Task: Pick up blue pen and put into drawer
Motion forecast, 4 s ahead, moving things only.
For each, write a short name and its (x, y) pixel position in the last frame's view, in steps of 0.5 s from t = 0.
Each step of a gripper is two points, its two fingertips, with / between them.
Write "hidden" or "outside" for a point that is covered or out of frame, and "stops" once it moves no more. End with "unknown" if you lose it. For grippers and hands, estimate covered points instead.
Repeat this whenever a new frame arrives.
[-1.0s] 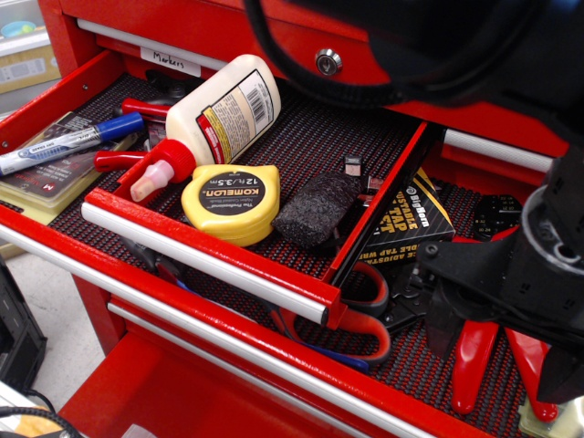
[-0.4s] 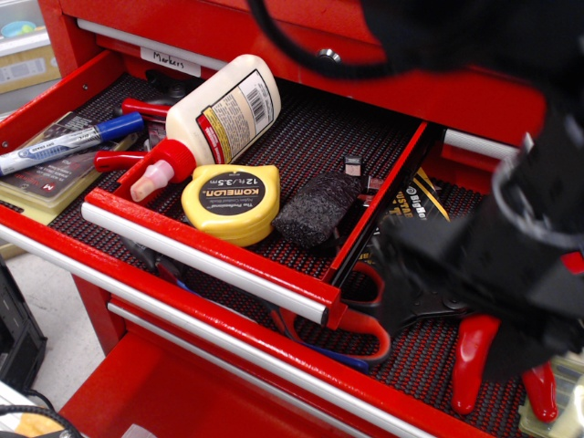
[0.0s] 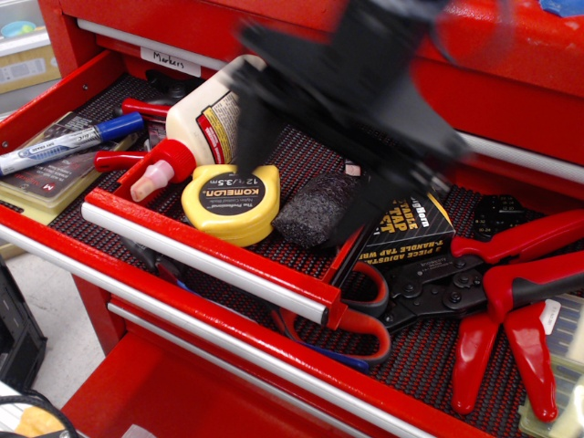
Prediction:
blue dry-erase marker: (68, 144) (68, 144) (68, 144) (68, 144) (68, 144) (74, 153) (82, 109) (165, 122) (247, 136)
black foam block: (317, 210) (317, 210) (317, 210) (317, 210) (317, 210) (317, 210) (317, 210) (341, 168) (365, 126)
black robot gripper: (244, 178)/(338, 243) (115, 115)/(160, 151) (13, 120)/(38, 151) (1, 134)/(16, 164) (2, 149)/(21, 178) (20, 163)/(32, 185) (31, 117)/(41, 136) (105, 100)/(120, 116) (179, 83)/(199, 97)

